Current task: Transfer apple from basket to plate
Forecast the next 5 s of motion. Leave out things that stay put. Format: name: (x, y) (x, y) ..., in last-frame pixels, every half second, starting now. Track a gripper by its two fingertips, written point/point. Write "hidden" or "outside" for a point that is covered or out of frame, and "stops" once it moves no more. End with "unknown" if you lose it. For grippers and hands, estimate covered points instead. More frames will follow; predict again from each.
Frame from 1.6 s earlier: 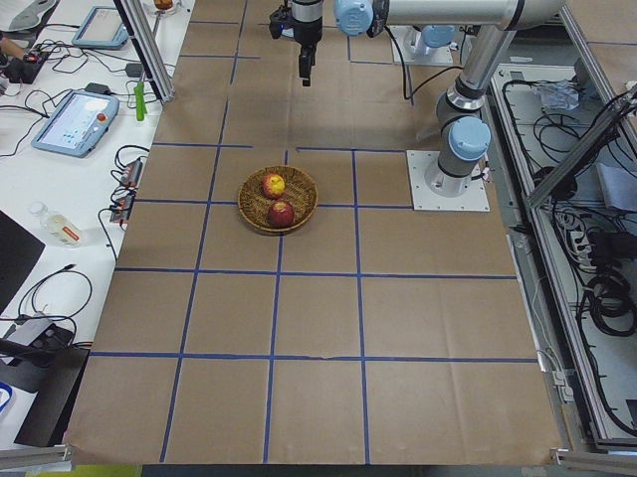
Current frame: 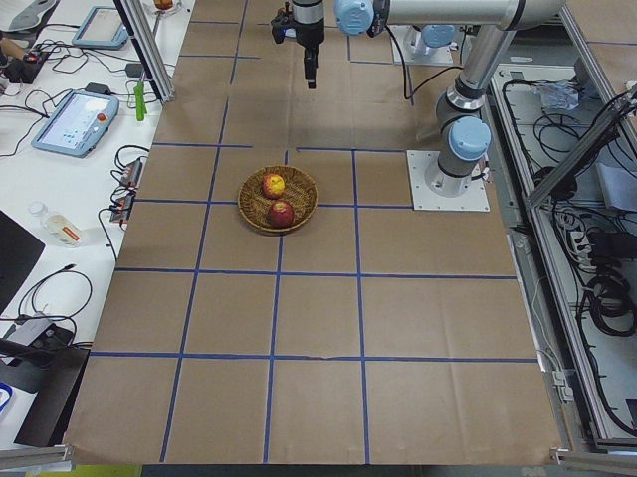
red-yellow apple: (273, 186) (273, 186) (273, 186) (273, 186) (272, 185) (272, 184) (272, 183) (275, 158) (280, 125) (285, 93) (287, 91)
right gripper: (312, 88)/(309, 81) (299, 120)/(298, 110) (286, 151)/(287, 140) (273, 182)/(277, 170) (270, 187)/(274, 176) (268, 189)/(272, 178) (265, 190)/(270, 179) (269, 165)/(274, 155) (275, 132)/(279, 122) (281, 99)/(284, 90) (283, 98)/(286, 89)

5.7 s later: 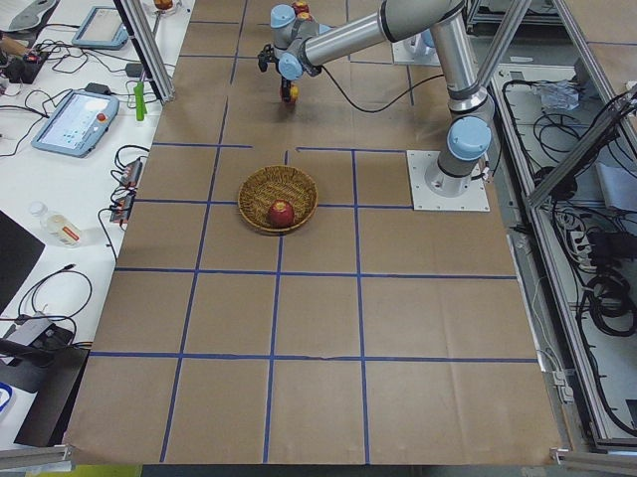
right gripper: (286, 99)/(288, 91) (285, 101)/(288, 91) (289, 89)/(291, 79) (295, 75)/(295, 66) (300, 61)/(299, 53) (306, 60)/(303, 52) (308, 63)/(305, 54) stops
left gripper: outside outside outside outside outside (291, 46)/(290, 38) (288, 63)/(288, 55) (286, 88)/(286, 79) (284, 98)/(287, 88) (284, 100)/(287, 91) (284, 89)/(287, 82)

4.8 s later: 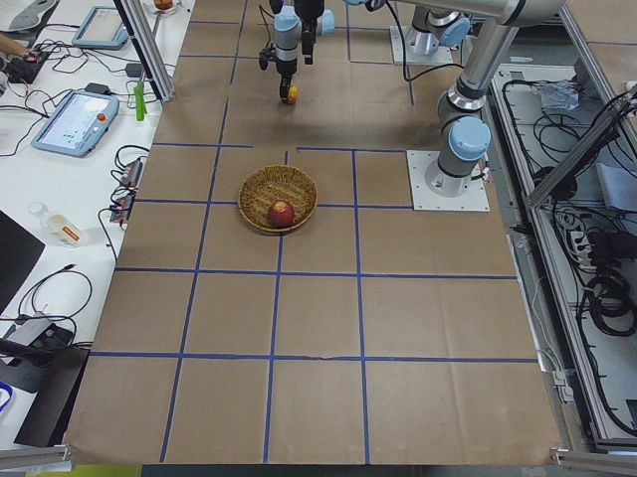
red-yellow apple: (289, 93) (289, 67) (289, 41) (289, 19) hidden hidden (287, 8) stops
left gripper: (284, 99)/(287, 91) (285, 72)/(288, 64) (287, 45)/(289, 37) (289, 22)/(290, 15) outside outside (286, 10)/(288, 4) (286, 10)/(288, 3) (286, 10)/(288, 2) outside outside

